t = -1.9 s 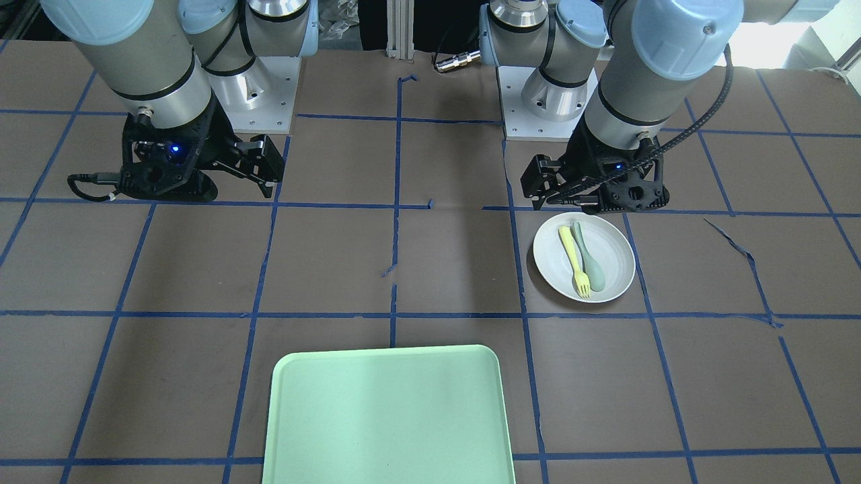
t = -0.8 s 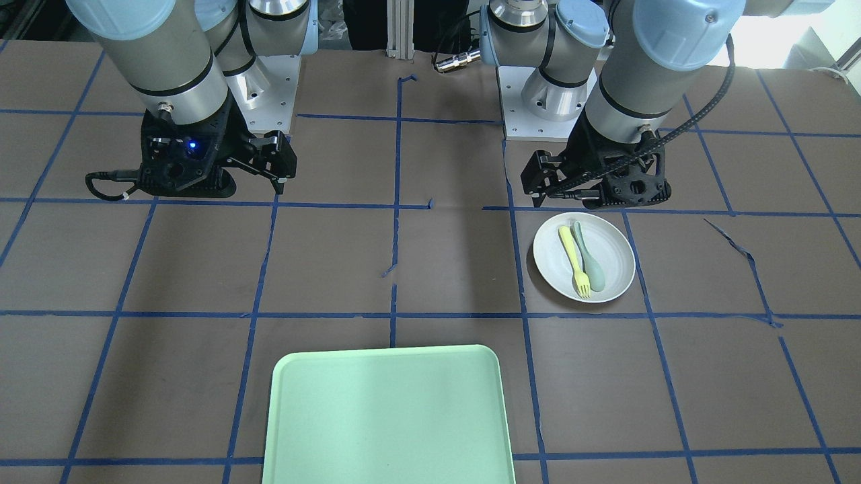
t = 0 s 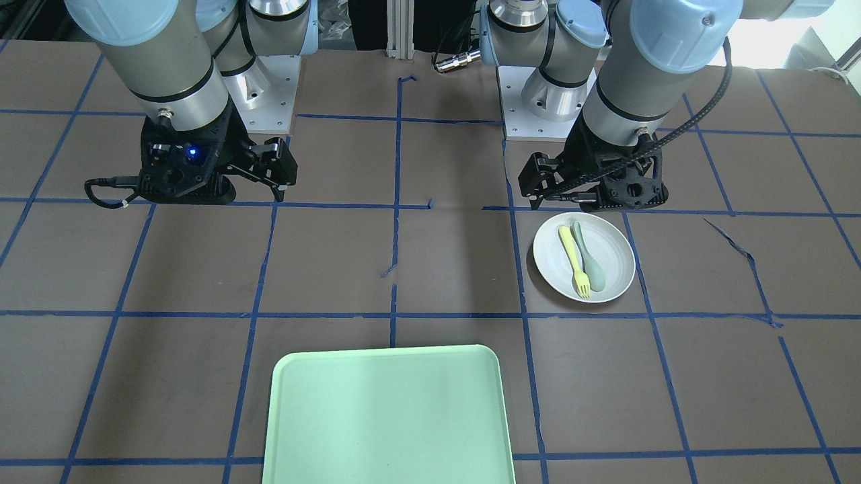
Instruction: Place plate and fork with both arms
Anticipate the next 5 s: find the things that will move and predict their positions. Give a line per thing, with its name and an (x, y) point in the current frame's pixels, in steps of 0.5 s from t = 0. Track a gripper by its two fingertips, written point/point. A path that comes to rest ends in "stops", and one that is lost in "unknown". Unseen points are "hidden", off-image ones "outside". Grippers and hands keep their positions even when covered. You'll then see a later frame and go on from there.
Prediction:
white round plate: (584, 257) (584, 257) (584, 257) (584, 257) (584, 257) (584, 257) (587, 257) (580, 267) (536, 315) (492, 364) (454, 391)
yellow plastic fork: (574, 261) (574, 261) (574, 261) (574, 261) (574, 261) (575, 261) (578, 262) (570, 273) (528, 320) (485, 368) (448, 395)
pale green spoon: (589, 259) (589, 259) (589, 259) (589, 259) (589, 259) (590, 259) (592, 259) (586, 270) (544, 315) (503, 361) (467, 387)
robot's left gripper: (594, 200)/(535, 206) (606, 203)/(548, 211) (668, 238)/(617, 243) (668, 247)/(627, 245) (642, 245)/(611, 242) (635, 252)/(608, 250) (635, 252)/(629, 251) (633, 256)/(632, 256) (633, 270)/(631, 270) (579, 332)/(577, 332) (496, 392)/(494, 392)
robot's right gripper: (280, 197)/(214, 196) (281, 202)/(216, 201) (283, 215)/(219, 214) (282, 219)/(218, 217) (284, 222)/(220, 220) (286, 230)/(224, 229) (284, 234)/(222, 233) (279, 235)/(216, 233) (274, 236)/(210, 234) (261, 237)/(196, 233) (258, 236)/(193, 233)

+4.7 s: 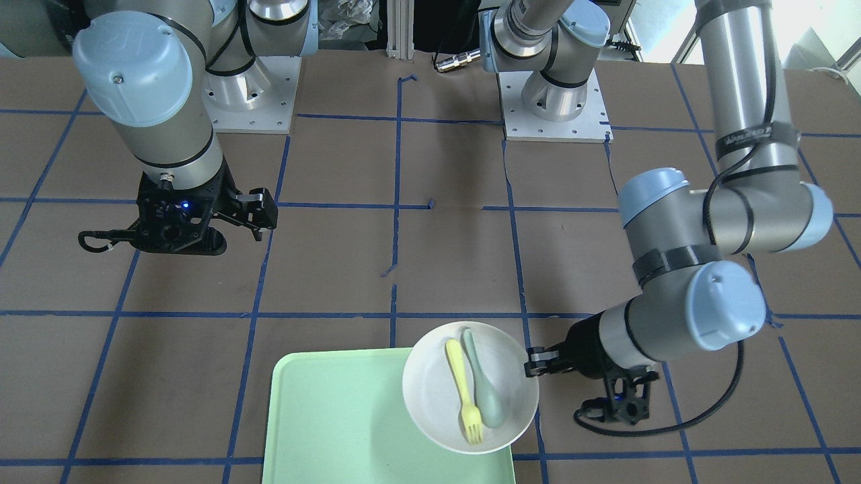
white round plate: (471, 387) (439, 395) (406, 403) (383, 409) stops
yellow plastic fork: (464, 391) (432, 398) (401, 405) (378, 411) (376, 413) stops
pale green spoon: (483, 383) (452, 392) (421, 400) (399, 407) stops
robot's left gripper: (535, 367)/(534, 367) (470, 403)/(468, 403) (450, 402)/(449, 402) (457, 414)/(431, 411) (571, 391)/(516, 384) (641, 350)/(584, 343) (644, 337)/(587, 330) (644, 337)/(588, 330) (644, 338)/(588, 329) (647, 338)/(591, 330) (652, 337)/(595, 329)
robot's right gripper: (258, 236)/(193, 233) (258, 236)/(193, 232) (259, 236)/(193, 233) (260, 245)/(194, 242) (293, 311)/(228, 311) (346, 381)/(302, 382) (374, 397)/(337, 399) (378, 395)/(350, 397) (381, 396)/(353, 398) stops

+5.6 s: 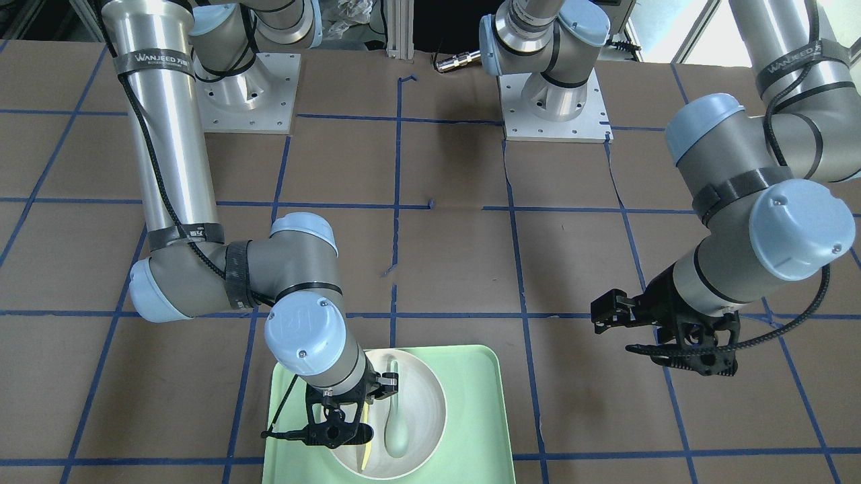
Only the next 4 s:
yellow plastic fork: (367, 418) (337, 426) (307, 435) (291, 437) (286, 436) stops
robot's left gripper: (657, 336)/(599, 328) (658, 336)/(601, 328) (654, 336)/(597, 328) (652, 336)/(595, 328) (651, 335)/(593, 326) (615, 308)/(556, 307) (580, 250)/(520, 253) (580, 220)/(518, 225) (577, 212)/(516, 217)
robot's right gripper: (369, 397)/(364, 397) (347, 405)/(342, 404) (305, 416)/(300, 416) (293, 409)/(278, 409) (302, 386)/(247, 387) (289, 315)/(225, 312) (278, 248)/(212, 243) (278, 212)/(212, 207) (287, 194)/(220, 191)

